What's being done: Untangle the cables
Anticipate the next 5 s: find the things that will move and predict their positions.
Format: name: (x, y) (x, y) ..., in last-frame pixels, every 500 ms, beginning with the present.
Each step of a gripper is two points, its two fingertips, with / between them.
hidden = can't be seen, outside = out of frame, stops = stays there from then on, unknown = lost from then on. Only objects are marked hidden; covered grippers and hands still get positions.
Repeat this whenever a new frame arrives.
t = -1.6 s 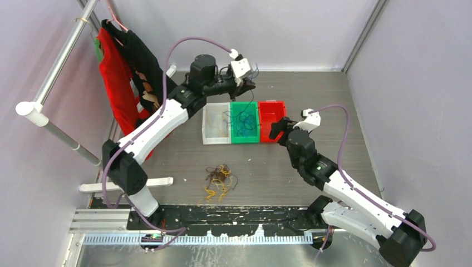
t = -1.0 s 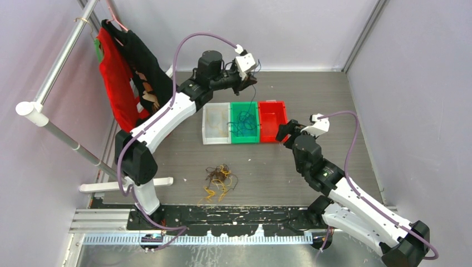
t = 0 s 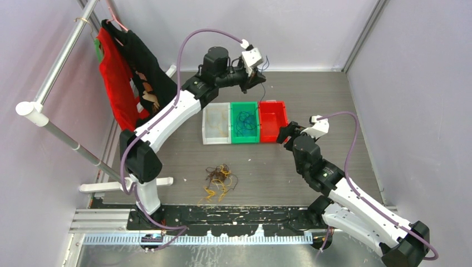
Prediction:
blue cable: (248, 114) (247, 117) (245, 120) stops
robot's left gripper: (265, 78)/(265, 78) (261, 93)/(261, 93) (249, 104)/(249, 104) (241, 116)/(241, 116) (240, 113)/(243, 123) (244, 107)/(247, 119) (209, 86)/(219, 98) (190, 109)/(203, 119) (182, 112)/(197, 125) (176, 111)/(193, 125) (175, 110)/(191, 124)
robot's right gripper: (282, 127)/(298, 133) (285, 127)/(301, 134) (286, 128)/(302, 134) (286, 128)/(302, 134) (287, 127)/(303, 134) (283, 127)/(299, 133) (248, 100)/(263, 103) (231, 103)/(241, 103) (236, 103)/(236, 103) (243, 110)/(243, 110) (244, 120)/(244, 120)

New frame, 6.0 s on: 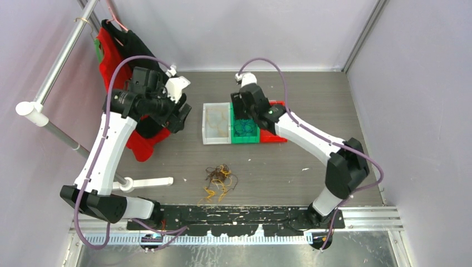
brown cable: (221, 176) (221, 176) (220, 176) (220, 177) (220, 177) (218, 174) (215, 169) (212, 165) (211, 162) (211, 164) (210, 172)
yellow cable: (223, 181) (223, 181) (223, 182) (221, 183) (220, 184) (217, 179) (213, 169) (209, 159) (206, 153) (203, 151) (202, 152)
yellow cable: (210, 193) (210, 193) (210, 193) (210, 193) (210, 193) (209, 191) (208, 189) (206, 186) (206, 185) (205, 185) (201, 181)
robot's left gripper: (166, 112)/(183, 127) (171, 120)/(186, 135) (175, 140)/(187, 155) (177, 140)/(189, 155) (176, 139)/(188, 154) (176, 139)/(188, 153) (184, 141)/(193, 157) (196, 146)/(201, 159) (199, 148)/(199, 149) (194, 145)/(194, 145) (194, 143)/(194, 144)
robot's right gripper: (235, 112)/(246, 108) (216, 163)/(224, 158) (219, 169)/(229, 164) (227, 182)/(235, 176) (222, 191)/(228, 185) (221, 176)/(221, 175) (217, 148)/(217, 148) (207, 140)/(207, 140) (205, 139)/(205, 139) (213, 145)/(223, 143) (203, 144)/(213, 139)

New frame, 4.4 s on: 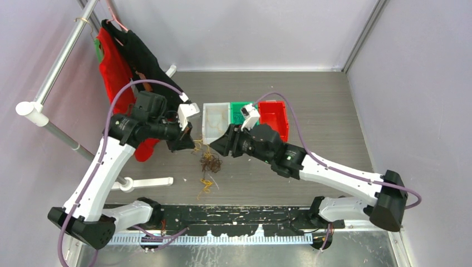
brown cable: (211, 163) (210, 172) (210, 171) (212, 171) (217, 169) (223, 174) (224, 171) stops
yellow cable: (203, 151) (202, 152) (200, 151) (198, 138) (196, 113) (183, 85) (193, 90) (196, 102) (199, 115) (224, 115) (269, 113)
yellow cable: (206, 185) (201, 181) (200, 179) (204, 169) (210, 163) stops
robot's left gripper: (195, 145)/(195, 146) (194, 144)/(194, 144) (195, 141)/(195, 142) (196, 129)/(196, 129) (192, 108)/(192, 108) (174, 72)/(174, 72) (176, 85)/(176, 86) (192, 119)/(192, 120) (192, 125)/(192, 125) (189, 126)/(196, 145) (181, 128)/(191, 149)
robot's right gripper: (211, 144)/(220, 142) (205, 145)/(215, 139) (198, 143)/(207, 137) (199, 146)/(207, 142) (213, 156)/(221, 153) (218, 161)/(226, 158) (213, 143)/(229, 135) (207, 137)/(219, 121) (197, 136)/(201, 132) (220, 119)/(220, 119) (278, 115)/(278, 115)

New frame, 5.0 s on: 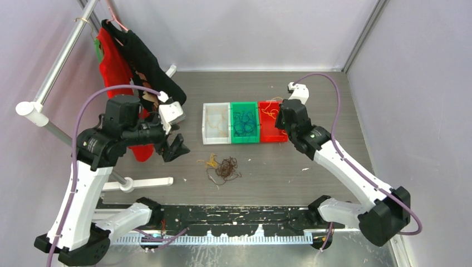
brown cable: (224, 170) (224, 170) (224, 170) (224, 170) (224, 170) (224, 170) (224, 170) (224, 170) (224, 171) (223, 170) (208, 170)
yellow cable: (273, 114) (274, 114) (272, 105) (271, 114) (270, 123) stops
yellow cable: (212, 161) (212, 161) (212, 161) (212, 161) (212, 161) (212, 161) (212, 162) (212, 163) (216, 164) (209, 154) (199, 150)
robot's left gripper: (180, 129)/(190, 149) (177, 130)/(187, 152) (178, 131)/(187, 153) (177, 131)/(187, 153) (177, 131)/(187, 153) (178, 132)/(187, 154) (179, 139)/(188, 160) (178, 144)/(186, 163) (178, 144)/(186, 163) (179, 145)/(187, 163) (181, 143)/(190, 163)
robot's right gripper: (280, 115)/(280, 115) (277, 111)/(277, 111) (275, 99)/(275, 99) (273, 114)/(273, 114) (276, 121)/(281, 121) (273, 114)/(281, 116) (220, 156)/(228, 152) (209, 159)/(216, 155) (211, 160)/(212, 159) (206, 145)/(206, 145) (197, 137)/(197, 137)

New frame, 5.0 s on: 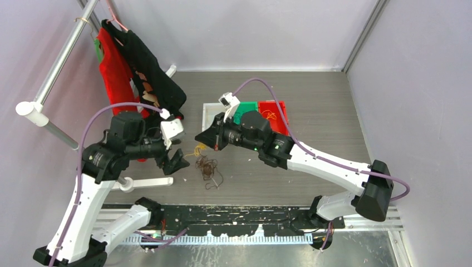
brown cable: (208, 170) (208, 169) (208, 166) (203, 173) (203, 175) (206, 186) stops
yellow cable: (198, 150) (195, 145) (193, 137) (188, 131) (185, 126) (183, 126) (186, 134) (187, 138) (188, 140) stops
robot's left gripper: (182, 143)/(190, 163) (190, 145)/(194, 154) (191, 140)/(191, 141) (187, 136)/(187, 136) (186, 134)/(186, 134) (185, 135)/(185, 135) (187, 145)/(187, 145) (187, 146)/(188, 147) (187, 148)/(188, 149) (186, 152)/(187, 153) (188, 152)/(188, 153)
robot's right gripper: (196, 137)/(197, 137) (188, 136)/(188, 136) (198, 136)/(201, 134) (204, 144)/(210, 137) (189, 147)/(189, 146) (204, 151)/(213, 143) (200, 131)/(206, 120) (196, 138)/(197, 134) (202, 126)/(202, 126) (209, 141)/(214, 130) (193, 149)/(193, 142)

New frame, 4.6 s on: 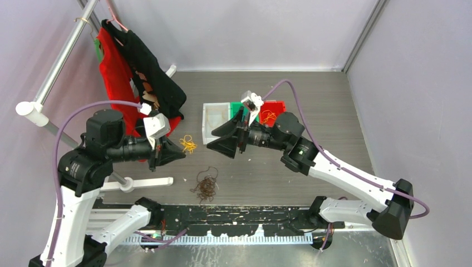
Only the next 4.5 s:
yellow cable: (188, 144) (191, 142) (202, 136) (207, 134) (194, 144) (193, 146) (200, 149) (186, 141) (189, 145) (192, 148)
robot's right gripper: (207, 144)/(211, 132) (192, 147)/(192, 142) (211, 131)/(211, 131) (207, 134)/(207, 134) (194, 143)/(194, 143) (194, 146)/(194, 146) (203, 147)/(203, 147) (214, 153)/(217, 151) (204, 145)/(210, 135) (197, 150)/(203, 137)

